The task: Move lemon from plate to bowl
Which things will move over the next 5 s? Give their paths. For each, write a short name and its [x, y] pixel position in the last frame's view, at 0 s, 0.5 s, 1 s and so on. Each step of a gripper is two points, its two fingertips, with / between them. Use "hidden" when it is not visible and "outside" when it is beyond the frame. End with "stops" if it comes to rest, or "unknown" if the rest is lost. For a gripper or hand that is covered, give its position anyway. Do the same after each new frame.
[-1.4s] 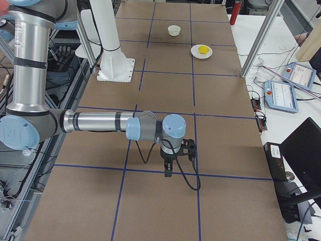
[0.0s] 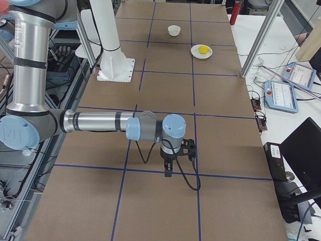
yellow lemon: [204, 50] [204, 50] [204, 50] [204, 50] [204, 50] [204, 50] [204, 49] [199, 43] [187, 31] [180, 27] [177, 27]
right gripper: outside outside outside [194, 49]/[194, 45] [197, 52]/[198, 48] [201, 53]/[201, 49] [203, 52]/[203, 49] [199, 46]/[198, 43] [186, 35]/[186, 31] [180, 30]/[180, 27] [176, 30]/[176, 27]

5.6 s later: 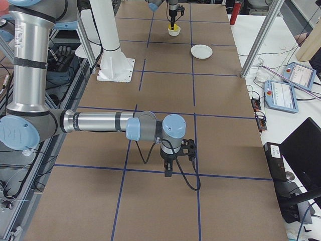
right gripper: [173, 30]/[173, 27] [175, 23]/[175, 20] [177, 17]/[177, 14] [179, 12]/[179, 9] outside outside outside outside outside outside outside

